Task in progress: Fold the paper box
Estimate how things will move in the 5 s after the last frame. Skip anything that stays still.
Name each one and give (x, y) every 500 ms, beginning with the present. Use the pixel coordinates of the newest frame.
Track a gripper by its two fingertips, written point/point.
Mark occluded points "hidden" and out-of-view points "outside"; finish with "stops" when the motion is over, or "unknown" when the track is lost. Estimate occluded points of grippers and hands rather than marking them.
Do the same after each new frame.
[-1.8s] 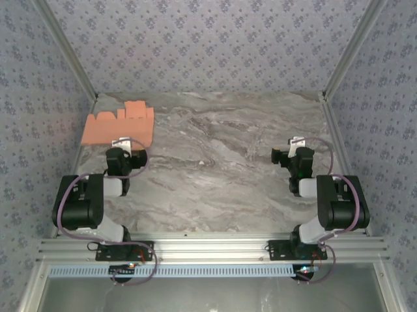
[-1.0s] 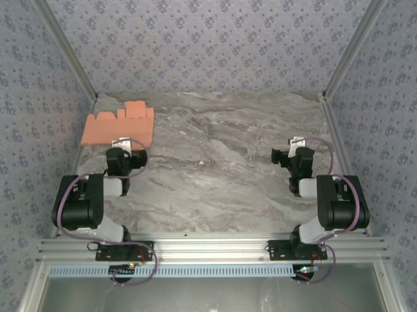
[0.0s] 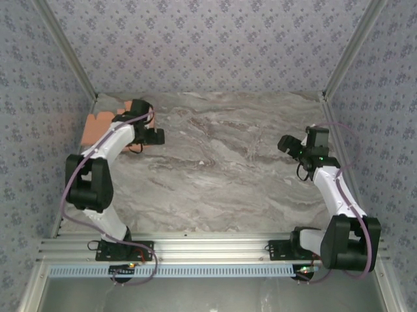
orange cardboard box blank: (122, 128) (122, 128) (122, 128) (122, 128) (132, 127) (188, 151) (219, 168) (220, 170) (222, 172) (220, 173) (218, 173)
robot's left gripper: (136, 142)/(158, 140) (131, 144)/(152, 149) (120, 147)/(138, 139) (122, 152)/(129, 139) (128, 152)/(129, 151) (159, 163)/(159, 163) (188, 171)/(188, 171) (184, 172)/(194, 170) (182, 179)/(194, 179) (181, 178)/(189, 178) (185, 178)/(185, 178)
robot's right gripper: (283, 142)/(301, 152) (271, 147)/(289, 155) (269, 148)/(287, 156) (266, 149)/(285, 154) (263, 151)/(282, 155) (261, 144)/(280, 148) (257, 154)/(272, 158) (248, 184)/(261, 188) (246, 182)/(255, 185) (251, 183)/(251, 183) (245, 173)/(255, 174)

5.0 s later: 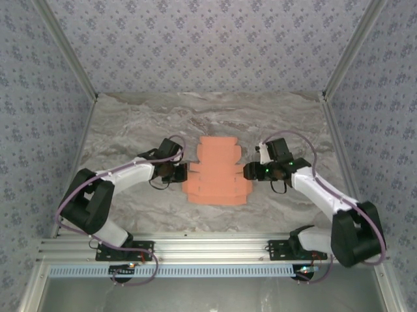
orange cardboard box blank: (218, 173) (216, 165) (217, 164) (218, 163) (217, 162) (214, 166) (212, 158) (210, 154) stops
robot's left gripper: (185, 178)/(185, 178) (185, 173)/(185, 173) (186, 164)/(186, 164) (186, 168)/(186, 168) (186, 176)/(186, 176) (183, 179)/(183, 179) (181, 178)/(181, 178) (166, 174)/(180, 162) (177, 158)/(185, 154) (182, 164)/(190, 161) (191, 157)/(191, 157)
robot's right gripper: (245, 173)/(255, 173) (230, 173)/(241, 166) (222, 201)/(224, 188) (224, 191)/(224, 184) (220, 187)/(222, 179) (206, 199)/(208, 187) (202, 186)/(205, 180) (207, 184)/(208, 183) (206, 183)/(210, 177) (218, 183)/(223, 177) (220, 179)/(225, 174)

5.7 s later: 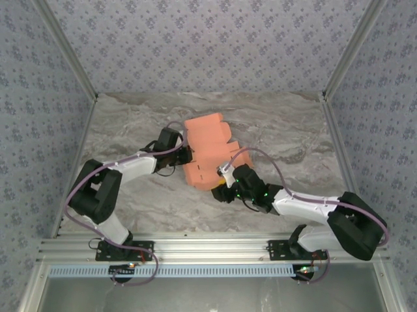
robot's left gripper: (190, 156)/(190, 156) (187, 153)/(187, 153) (191, 155)/(191, 155) (196, 160)/(207, 154) (171, 158)/(187, 150) (172, 169)/(184, 158) (185, 168)/(194, 161) (180, 173)/(186, 169) (182, 163)/(182, 163) (183, 158)/(183, 158) (180, 154)/(180, 154)
robot's right gripper: (212, 189)/(219, 184) (224, 176)/(233, 181) (226, 172)/(231, 180) (228, 175)/(228, 175) (240, 174)/(240, 174) (238, 170)/(238, 170) (233, 171)/(233, 171) (231, 173)/(231, 173) (228, 175)/(229, 176) (222, 178)/(229, 183) (216, 188)/(226, 185)

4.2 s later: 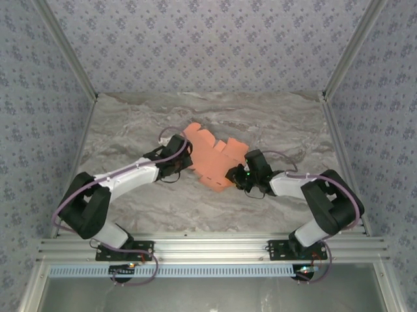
orange cardboard box blank: (210, 156) (208, 157) (206, 159) (206, 163) (206, 164) (204, 164) (200, 164) (201, 164) (203, 164) (212, 183) (230, 192)
robot's left gripper: (184, 160)/(184, 160) (182, 156)/(182, 156) (179, 155)/(179, 155) (178, 157)/(178, 157) (177, 160)/(177, 160) (176, 161)/(176, 161) (172, 167)/(172, 167) (172, 170)/(172, 170) (160, 181)/(173, 164) (160, 153)/(178, 149) (195, 152)/(207, 164)
robot's right gripper: (226, 177)/(229, 180) (220, 180)/(230, 183) (215, 192)/(224, 185) (212, 183)/(221, 174) (184, 182)/(198, 172) (189, 175)/(199, 170) (216, 168)/(230, 172) (230, 173)/(239, 182) (231, 165)/(231, 165) (234, 161)/(234, 161) (235, 161)/(235, 161)

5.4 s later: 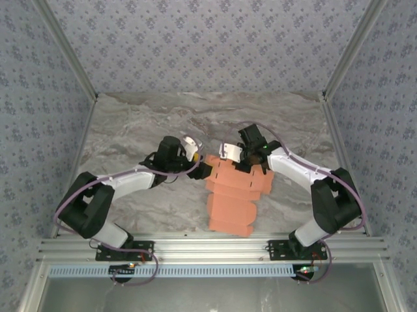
orange cardboard box blank: (236, 192) (235, 191) (235, 189) (233, 180) (233, 169) (233, 167) (232, 166) (231, 164) (231, 167) (232, 174) (233, 181)
robot's left gripper: (202, 158)/(213, 167) (201, 167)/(207, 170) (205, 174)/(206, 174) (204, 169)/(204, 169) (202, 164)/(202, 164) (200, 164)/(200, 164) (200, 163)/(200, 163) (200, 163)/(200, 163) (201, 162)/(201, 162) (210, 169)/(210, 169) (212, 173)/(212, 173)
robot's right gripper: (234, 161)/(234, 160) (232, 160)/(232, 160) (232, 157)/(232, 157) (228, 160)/(231, 149) (221, 161)/(232, 150) (207, 172)/(223, 167) (208, 171)/(223, 169) (203, 172)/(219, 167) (208, 170)/(224, 166) (219, 169)/(228, 168) (224, 171)/(234, 171)

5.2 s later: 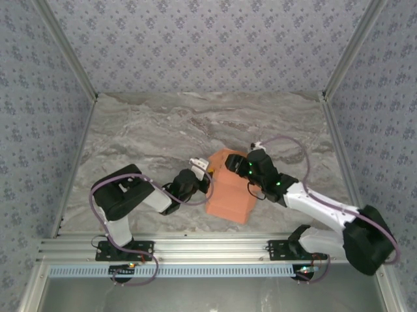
orange cardboard box blank: (233, 184) (234, 182) (235, 181) (240, 181) (243, 179) (243, 174) (244, 169) (244, 166) stops
robot's left gripper: (211, 170)/(211, 170) (210, 170)/(210, 170) (210, 169)/(210, 169) (210, 169)/(212, 170) (205, 168)/(219, 173) (191, 162)/(209, 171) (185, 158)/(201, 167) (198, 161)/(207, 169) (186, 161)/(198, 168) (200, 161)/(211, 167) (207, 160)/(216, 166)
robot's right gripper: (229, 159)/(241, 164) (242, 147)/(244, 163) (240, 146)/(240, 152) (239, 153)/(239, 153) (241, 151)/(241, 151) (238, 146)/(238, 146) (238, 146)/(238, 146) (236, 146)/(236, 146) (234, 147)/(234, 147) stops

